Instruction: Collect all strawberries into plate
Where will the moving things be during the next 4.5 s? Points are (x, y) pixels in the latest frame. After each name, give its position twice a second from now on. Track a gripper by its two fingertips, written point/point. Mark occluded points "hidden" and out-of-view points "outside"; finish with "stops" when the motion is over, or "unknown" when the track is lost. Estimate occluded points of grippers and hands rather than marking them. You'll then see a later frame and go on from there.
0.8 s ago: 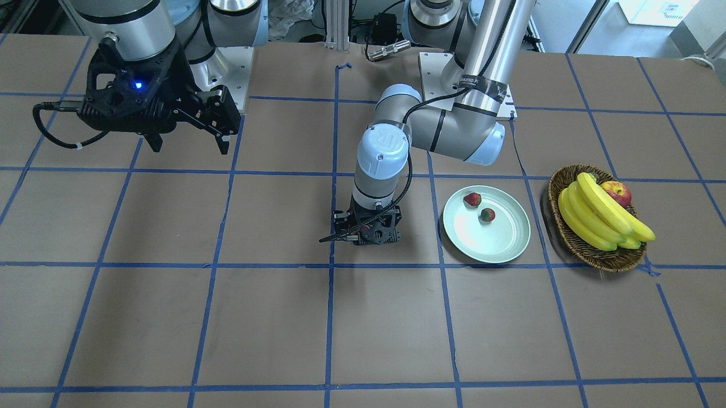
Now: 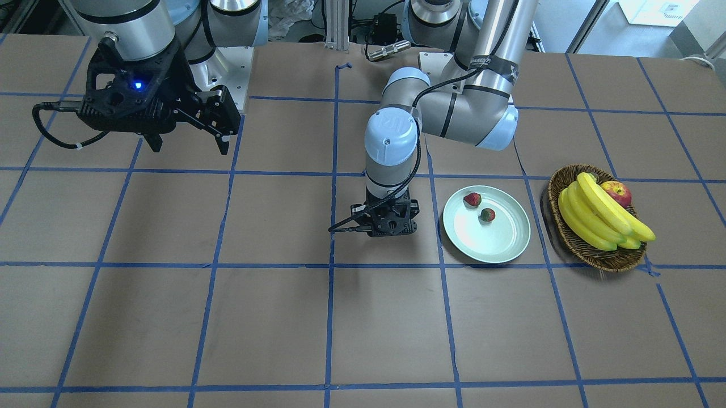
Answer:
robot's left gripper: (392, 230)/(378, 232) (458, 213)/(444, 215) (479, 209)/(465, 211) (491, 212)/(458, 217) (503, 206)/(455, 210) (499, 173)/(440, 174) (488, 157)/(427, 156) (476, 150)/(419, 148) (479, 150)/(423, 148) (490, 150)/(433, 150)

